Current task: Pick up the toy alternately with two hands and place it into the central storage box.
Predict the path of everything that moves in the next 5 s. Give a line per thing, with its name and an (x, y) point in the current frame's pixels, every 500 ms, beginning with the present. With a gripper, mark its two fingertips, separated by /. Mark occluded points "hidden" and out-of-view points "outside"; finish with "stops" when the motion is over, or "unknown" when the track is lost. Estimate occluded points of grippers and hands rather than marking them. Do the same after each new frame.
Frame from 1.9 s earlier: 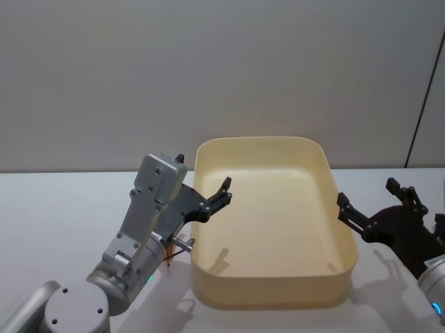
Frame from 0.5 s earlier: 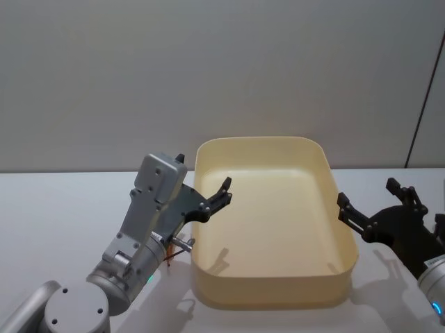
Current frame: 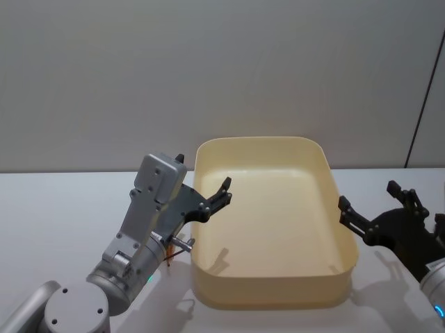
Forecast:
black toy panther: (442, 238) (442, 238) (442, 238) (442, 238) (442, 238) (442, 238) (441, 237) (436, 233) (441, 209) (439, 176) (417, 155)
robot's right gripper: (343, 198)/(389, 183) (377, 211)/(424, 195) (421, 238)/outside outside outside (427, 239)/outside (418, 237)/outside (425, 234)/(439, 231) (440, 215)/outside outside (405, 159)/(417, 155)

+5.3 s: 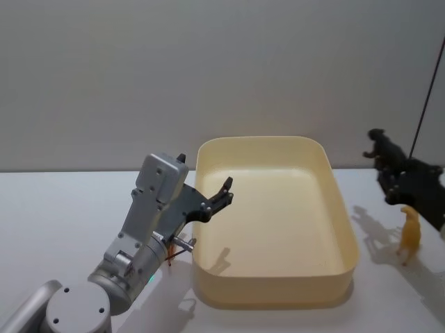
black toy panther: (388, 153) (350, 180) (313, 207) (298, 218) stops
yellow toy cow: (409, 234) (409, 234) (409, 234) (409, 234) (409, 234) (409, 234) (409, 234) (409, 234) (409, 234) (406, 233) (401, 229)
robot's right gripper: (371, 158)/(382, 154) (307, 161)/(319, 154) (262, 164)/(287, 147) (294, 159)/(328, 140) (373, 174)/(413, 159) (438, 227)/outside (441, 239)/outside (426, 243)/outside (399, 238)/(441, 226) (380, 233)/(420, 222) (378, 229)/(405, 222)

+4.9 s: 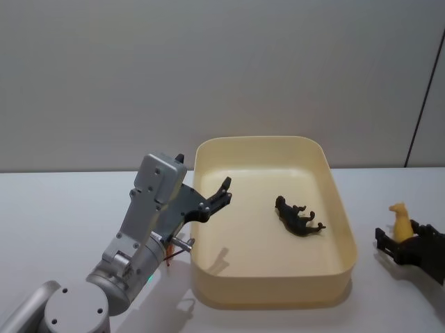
black toy panther: (298, 218) (298, 218) (298, 218) (298, 218) (293, 218) (288, 218) (284, 218) stops
yellow toy cow: (403, 230) (395, 221) (376, 186) (357, 151) (346, 180) (334, 208) (325, 231) stops
robot's left gripper: (178, 158)/(223, 179) (178, 158)/(223, 179) (178, 158)/(223, 179) (178, 158)/(223, 179) (178, 158)/(223, 179) (178, 158)/(223, 179) (174, 161)/(219, 182) (145, 187)/(190, 204) (127, 215)/(171, 229) (133, 220)/(173, 236) (138, 219)/(177, 235)
robot's right gripper: (377, 230)/(408, 221) (390, 221)/(404, 217) (385, 183)/(399, 178) (347, 151)/(360, 145) (299, 156)/(317, 145) (297, 156)/(330, 137) (329, 149)/(366, 131) (340, 146)/(378, 129) (343, 146)/(382, 129) stops

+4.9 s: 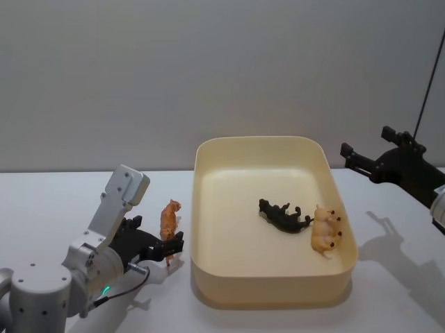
orange toy tiger: (169, 229) (171, 228) (166, 223) (159, 214) (151, 186) (166, 170) (187, 158) (207, 146) (218, 178) (223, 218) (222, 218)
robot's left gripper: (137, 221)/(176, 236) (144, 216)/(176, 229) (154, 218)/(169, 224) (150, 212)/(162, 217) (138, 181)/(150, 187) (156, 147)/(167, 155) (182, 129)/(192, 137) (200, 141)/(208, 150) (208, 154)/(218, 168) (205, 152)/(225, 180) (204, 151)/(227, 184)

